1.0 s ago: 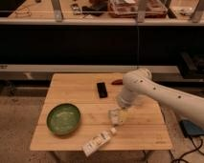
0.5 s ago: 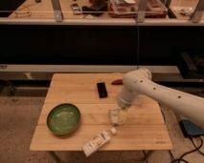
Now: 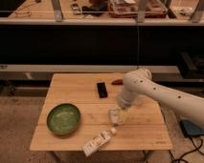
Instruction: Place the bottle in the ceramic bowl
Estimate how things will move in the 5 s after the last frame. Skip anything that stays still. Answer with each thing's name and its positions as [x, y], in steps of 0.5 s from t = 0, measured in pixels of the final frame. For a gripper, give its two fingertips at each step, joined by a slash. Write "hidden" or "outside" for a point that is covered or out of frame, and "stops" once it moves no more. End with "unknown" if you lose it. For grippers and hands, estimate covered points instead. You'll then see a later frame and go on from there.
white labeled plastic bottle: [98, 142] [98, 142] [98, 142] [98, 142] [98, 142] [98, 142] [98, 142] [95, 136] [87, 123] [71, 117] [62, 117]
robot's right gripper: [118, 121]/[113, 101] [118, 121]/[113, 101] [118, 121]/[113, 101] [113, 129]/[104, 106] [113, 151]/[100, 128] [108, 156]/[95, 133] [102, 150]/[92, 132] [95, 144]/[92, 138] [88, 123]/[87, 121] [70, 112]/[70, 110] [61, 116]/[60, 113]

